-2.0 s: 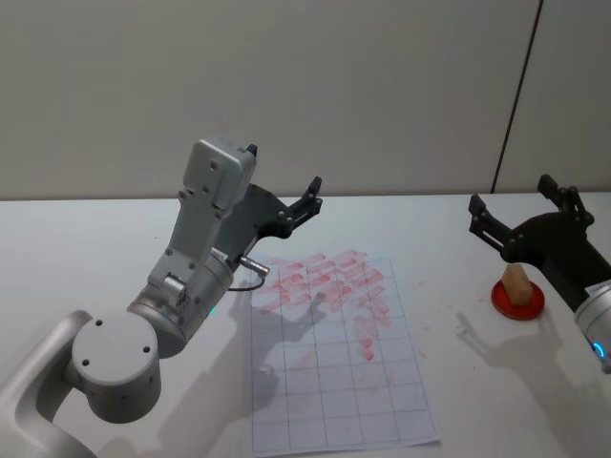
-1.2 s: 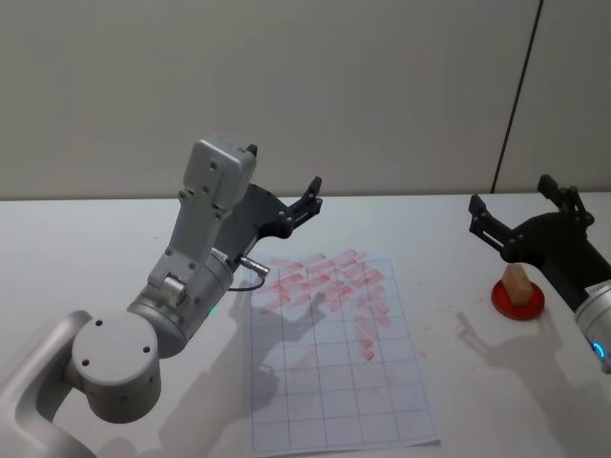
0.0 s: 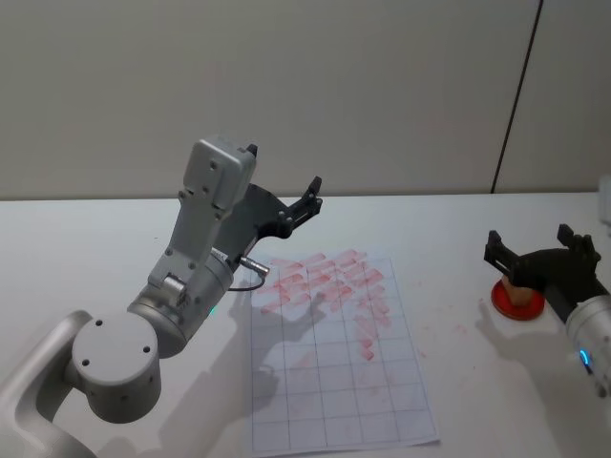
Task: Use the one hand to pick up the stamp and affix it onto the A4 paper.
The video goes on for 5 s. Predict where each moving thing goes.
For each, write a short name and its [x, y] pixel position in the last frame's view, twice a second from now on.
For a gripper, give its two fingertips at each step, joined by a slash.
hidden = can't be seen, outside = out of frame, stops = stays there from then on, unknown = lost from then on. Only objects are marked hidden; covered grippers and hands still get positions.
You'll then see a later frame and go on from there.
wooden stamp: [517, 284] [517, 284] [517, 284] [518, 284] [519, 285] [520, 287] [519, 289] [510, 278] [491, 245] [462, 227] [399, 262]
round red ink pad: [517, 299] [517, 299] [517, 299] [517, 299] [518, 299] [518, 299] [518, 301] [515, 300] [510, 295] [506, 291] hidden
robot's right gripper: [492, 239]/[557, 232] [491, 252]/[552, 248] [486, 263]/[545, 261] [494, 274]/[538, 272] [512, 273]/[528, 273] [514, 276]/[527, 276] [512, 283]/[525, 282] [510, 282]/[523, 282] [506, 233]/[520, 232] [460, 214]/[473, 211] [393, 255]/[405, 251]

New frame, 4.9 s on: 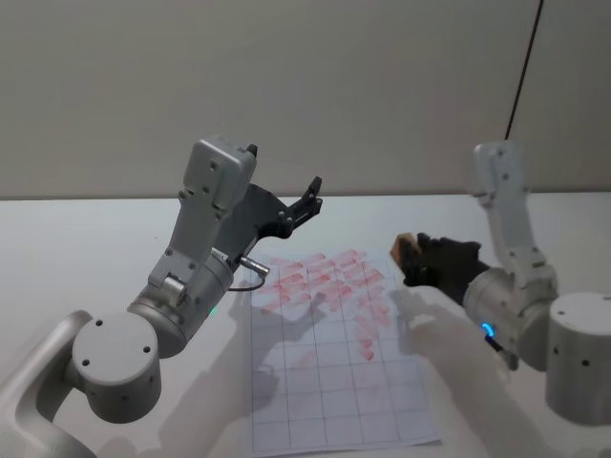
wooden stamp: [407, 255] [369, 290] [356, 309] [349, 312] [346, 310] [349, 301] [352, 292] [376, 278] [433, 256] [487, 242] [514, 261]
robot's right gripper: [404, 246]/[416, 242] [366, 282]/[377, 277] [352, 301]/[364, 297] [342, 308]/[353, 303] [341, 317]/[352, 312] [339, 317]/[349, 312] [339, 312]/[349, 306] [363, 256]/[375, 251] [421, 228]/[434, 223] [481, 234]/[494, 231] [512, 257]/[525, 254]

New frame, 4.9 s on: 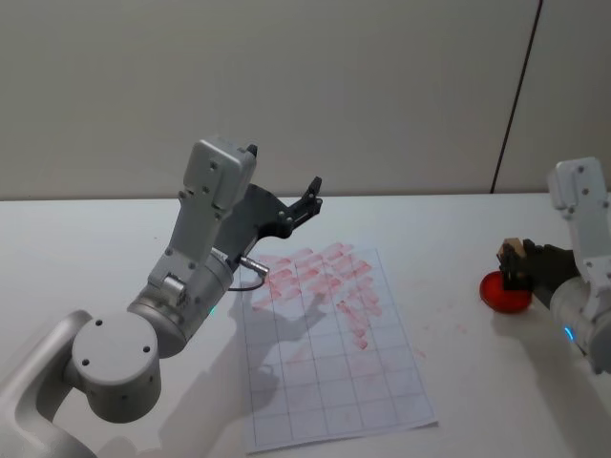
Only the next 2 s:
wooden stamp: [514, 259] [518, 271] [520, 279] stops
robot's right gripper: [508, 252]/[521, 249] [516, 271]/[528, 268] [504, 268]/[534, 261] [498, 240]/[555, 226] [517, 202]/[584, 185]

